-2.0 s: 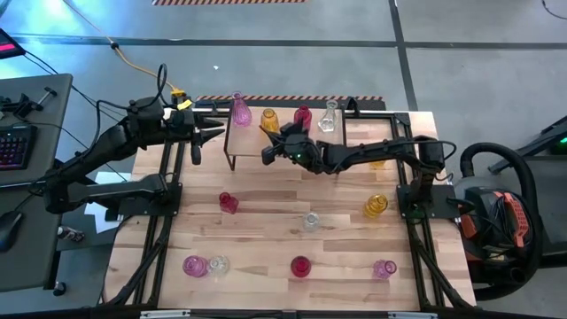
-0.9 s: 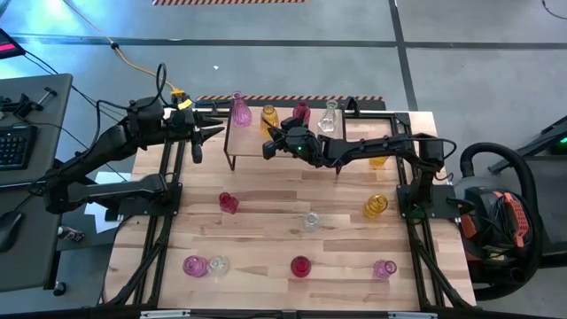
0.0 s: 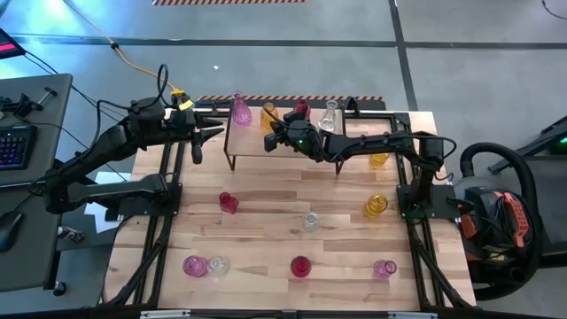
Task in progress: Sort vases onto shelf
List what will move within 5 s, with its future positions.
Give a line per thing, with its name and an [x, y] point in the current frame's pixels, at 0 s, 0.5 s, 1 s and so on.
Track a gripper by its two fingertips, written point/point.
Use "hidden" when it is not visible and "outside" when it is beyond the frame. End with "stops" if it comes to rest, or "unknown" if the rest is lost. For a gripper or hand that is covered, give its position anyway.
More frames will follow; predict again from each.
robot's right gripper: [271, 123]/[271, 123] [271, 122]/[271, 122] [271, 120]/[271, 120] [270, 121]/[270, 121] [271, 119]/[271, 119] [268, 125]/[268, 125] [300, 106]/[300, 106] [325, 124]/[325, 124] [326, 140]/[326, 140] [328, 132]/[328, 132] [329, 126]/[329, 126]

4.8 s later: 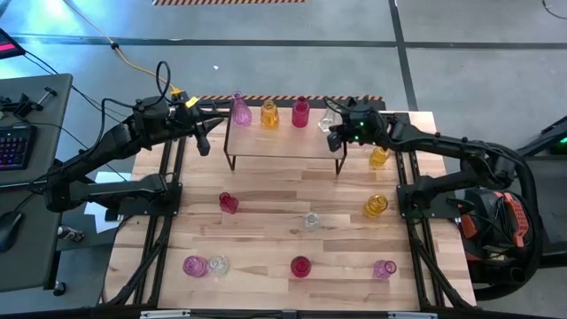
robot's left gripper: [222, 114]/[224, 118] [221, 113]/[223, 117] [221, 113]/[223, 117] [221, 113]/[223, 117] [222, 115]/[224, 119] [219, 122]/[220, 126] [216, 127]/[217, 131] stops
robot's right gripper: [329, 128]/[329, 128] [331, 123]/[331, 123] [332, 120]/[332, 120] [329, 124]/[329, 124] [324, 123]/[324, 123] [333, 139]/[333, 139] [317, 183]/[318, 183] [309, 216]/[315, 210] [314, 217]/[319, 212] [313, 219]/[319, 214] [315, 217]/[316, 217]

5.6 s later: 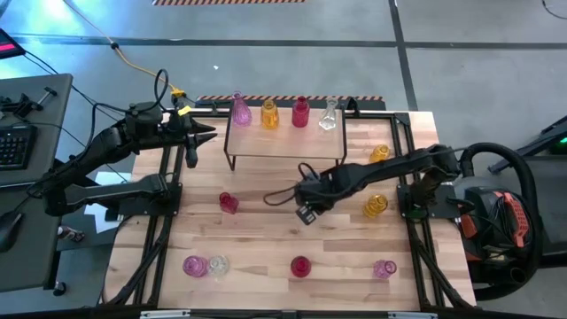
round clear glass vase: [307, 210] [312, 178] [318, 157] [325, 142] [329, 132] stops
robot's right gripper: [316, 206]/[316, 205] [322, 171]/[323, 171] [328, 145]/[328, 145] [335, 129]/[335, 129] [334, 125]/[334, 125] stops

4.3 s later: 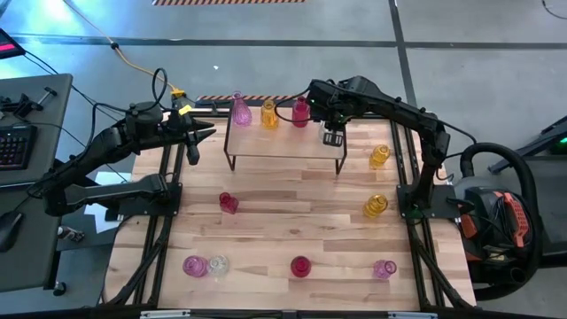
robot's right gripper: [332, 124]/[332, 120] [332, 124]/[333, 120] [333, 124]/[334, 121] [335, 124]/[336, 121] [335, 125]/[336, 120] [335, 123]/[337, 117] [335, 121]/[337, 115] [334, 122]/[335, 116] [325, 120]/[328, 114] [344, 140]/[347, 136] [328, 150]/[331, 146]

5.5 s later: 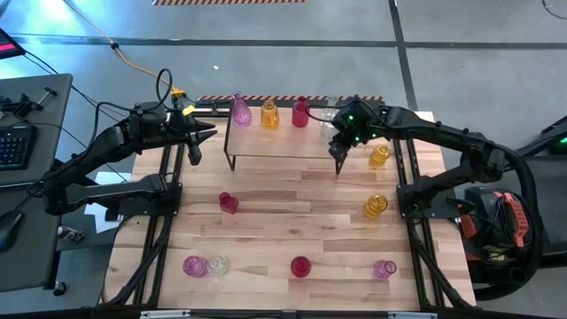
robot's left gripper: [216, 126]/[217, 130] [216, 126]/[217, 130] [216, 125]/[217, 130] [217, 139]/[218, 142] [218, 162]/[218, 166] [224, 176]/[224, 180] [228, 185]/[229, 190] [224, 191]/[227, 197] stops
robot's right gripper: [330, 143]/[333, 140] [331, 141]/[334, 137] [329, 145]/[332, 142] [322, 157]/[324, 154] [323, 168]/[326, 165] [323, 168]/[326, 164] [325, 169]/[328, 164] [328, 170]/[330, 165] stops

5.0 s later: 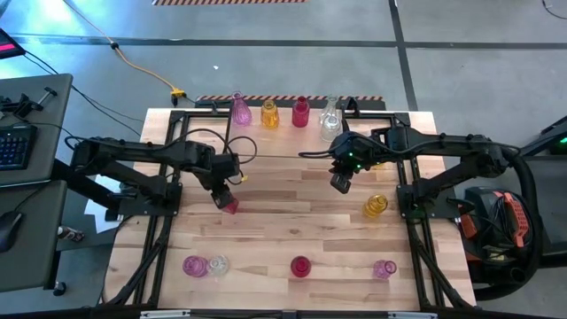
square red glass vase: [229, 203] [229, 203] [229, 203] [229, 203] [233, 201] [240, 199] [248, 196] [250, 193] [253, 190] [261, 184] [272, 161]
robot's left gripper: [222, 189]/[225, 195] [222, 191]/[225, 197] [223, 191]/[225, 196] [224, 196]/[224, 196] [225, 196]/[226, 196] [234, 193]/[234, 194] [242, 189]/[242, 189] [243, 187]/[243, 187] [243, 186]/[243, 187] [253, 182]/[253, 182] [261, 155]/[261, 155]
robot's right gripper: [330, 171]/[333, 166] [330, 171]/[333, 166] [330, 171]/[333, 166] [330, 171]/[333, 166] [331, 174]/[333, 169] [330, 176]/[332, 171] [326, 174]/[328, 169] [322, 190]/[323, 185] [318, 199]/[319, 194] [310, 197]/[311, 192] [312, 198]/[314, 193]

